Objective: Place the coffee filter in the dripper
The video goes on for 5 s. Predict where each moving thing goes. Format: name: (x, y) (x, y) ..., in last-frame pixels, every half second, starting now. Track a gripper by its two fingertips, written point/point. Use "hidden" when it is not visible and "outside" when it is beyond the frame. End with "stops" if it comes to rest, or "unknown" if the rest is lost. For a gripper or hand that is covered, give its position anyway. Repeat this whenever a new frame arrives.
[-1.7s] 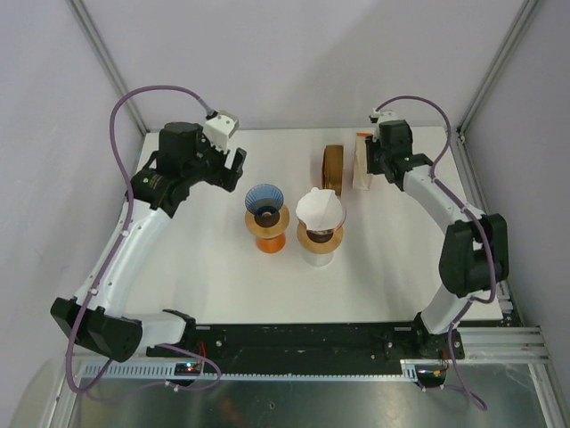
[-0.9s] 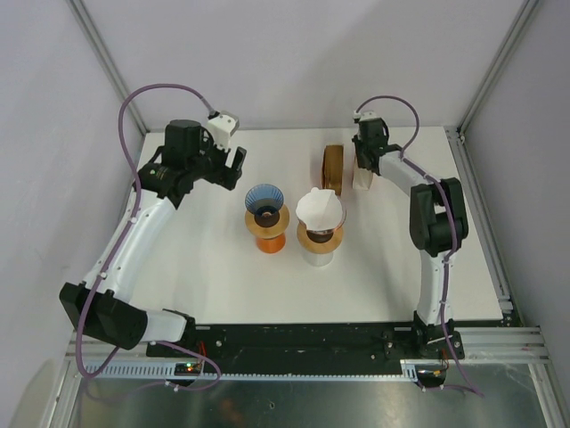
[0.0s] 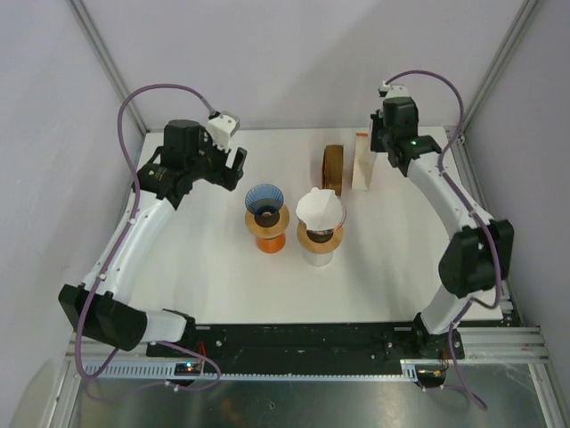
white paper coffee filter: (373, 159) (315, 152) (266, 145) (248, 143) (246, 142) (247, 147) (254, 151) (261, 183) (263, 195) stops
robot's left gripper: (215, 158)/(241, 173) (210, 152)/(237, 169) (222, 142)/(251, 168) (218, 136)/(250, 160) (220, 125)/(247, 142) (218, 128)/(236, 138) (235, 142)/(235, 142) (244, 177)/(244, 177) (241, 187)/(241, 187) (246, 194)/(246, 194) (246, 198)/(246, 198)
robot's right gripper: (377, 139)/(377, 139) (326, 140)/(326, 140) (265, 150)/(265, 150) (246, 147)/(246, 147) (243, 148)/(243, 148) (253, 148)/(253, 148) (268, 153)/(268, 153) (275, 178)/(275, 178) (277, 192)/(277, 192) (279, 193)/(279, 193) (279, 187)/(282, 186)

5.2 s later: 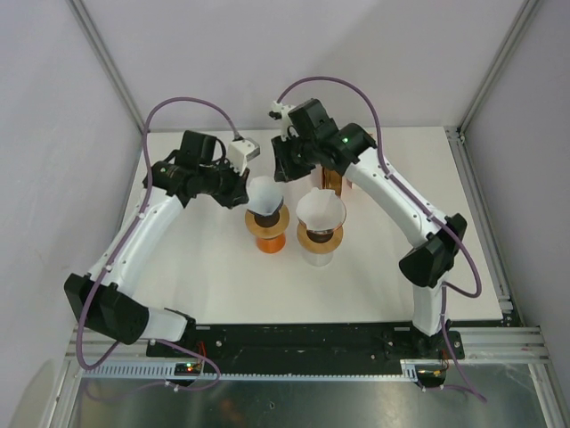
robot's left gripper: (246, 199)/(247, 200) (236, 177)/(250, 189) (210, 171)/(228, 181) (203, 174)/(222, 184) (207, 176)/(225, 186) (222, 186)/(236, 196) (235, 193)/(242, 197) (226, 195)/(237, 198) (228, 190)/(239, 191) (236, 197)/(242, 197) (241, 197)/(244, 197)
robot's right gripper: (276, 179)/(280, 177) (268, 176)/(269, 176) (261, 201)/(261, 201) (261, 212)/(261, 212) (265, 211)/(265, 211) (261, 208)/(261, 208) (264, 207)/(264, 207) (261, 207)/(261, 207) (260, 208)/(260, 208) (260, 210)/(260, 210) (257, 205)/(258, 204)

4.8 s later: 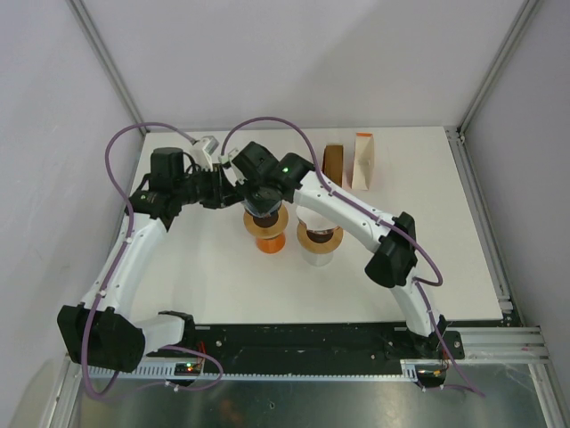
robot's left gripper: (240, 197)/(244, 197) (241, 197)/(245, 198) (241, 197)/(244, 198) (241, 197)/(245, 198) (239, 196)/(244, 197) (239, 199)/(243, 200) (235, 194)/(241, 195) (239, 182)/(249, 185) (238, 190)/(245, 192) stops
robot's right gripper: (259, 209)/(259, 209) (255, 197)/(258, 193) (258, 189)/(269, 180) (277, 179)/(285, 174) (280, 188)/(281, 187) (279, 189)/(282, 187) (273, 185)/(282, 179) (274, 188)/(277, 186) (275, 188)/(276, 187) (274, 189)/(280, 185) (275, 194)/(279, 192)

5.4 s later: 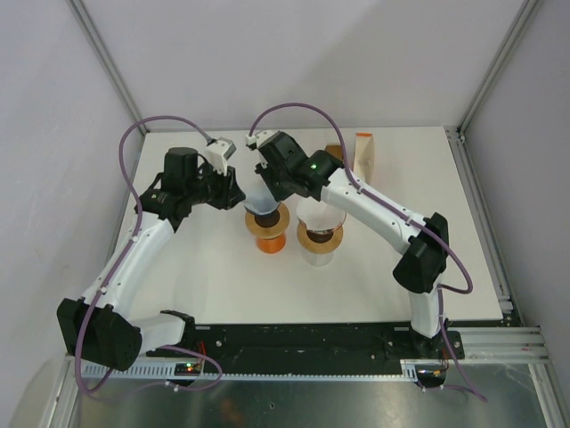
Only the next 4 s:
robot's left gripper: (239, 194)/(245, 196) (238, 192)/(246, 196) (236, 185)/(246, 190) (227, 174)/(248, 183) (207, 159)/(234, 170) (173, 175)/(205, 179) (167, 206)/(196, 206) (178, 216)/(206, 218) (177, 213)/(205, 214)
robot's right gripper: (274, 193)/(277, 191) (274, 196)/(280, 192) (270, 191)/(280, 184) (267, 184)/(281, 174) (306, 149)/(331, 139) (411, 160)/(441, 167) (416, 196)/(444, 206) (412, 219)/(439, 227) (413, 215)/(440, 223)

